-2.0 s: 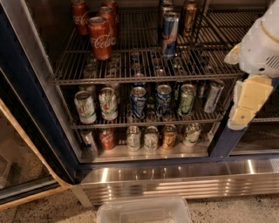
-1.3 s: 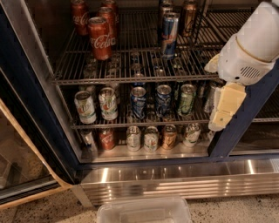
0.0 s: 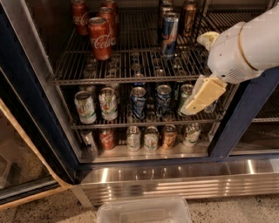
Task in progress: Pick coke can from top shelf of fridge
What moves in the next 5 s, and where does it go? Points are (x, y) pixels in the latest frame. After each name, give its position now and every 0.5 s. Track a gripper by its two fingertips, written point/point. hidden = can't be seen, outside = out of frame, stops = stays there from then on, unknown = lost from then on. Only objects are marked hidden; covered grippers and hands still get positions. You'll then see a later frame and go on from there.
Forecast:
robot gripper: (184, 112)/(198, 40) (181, 111)/(196, 38) (164, 98)/(183, 22) (146, 82)/(169, 6) (136, 74)/(162, 3) (124, 66)/(158, 1) (107, 54)/(146, 0) (95, 47)/(135, 0) (90, 47)/(130, 0) (75, 52)/(115, 6) (65, 54)/(106, 10)

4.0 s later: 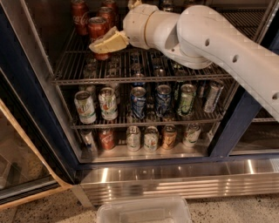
robot gripper: (90, 47)/(130, 0) (75, 52)/(115, 6) (65, 54)/(106, 10) (61, 54)/(105, 14) (63, 54)/(113, 20) (67, 53)/(121, 24) (71, 52)/(129, 28) (71, 51)/(127, 27) (72, 48)/(128, 26) (71, 44)/(126, 22) (70, 41)/(125, 19)

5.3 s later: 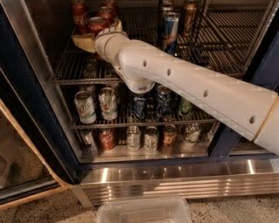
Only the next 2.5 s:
red Coca-Cola can: (100, 38) (99, 38) (100, 39) (99, 40) (96, 40) (89, 40)
robot gripper: (73, 36)/(118, 19) (81, 31)/(109, 22) (83, 32)/(109, 23) (83, 32)/(109, 23) (78, 31)/(107, 21) (67, 32)/(99, 19)

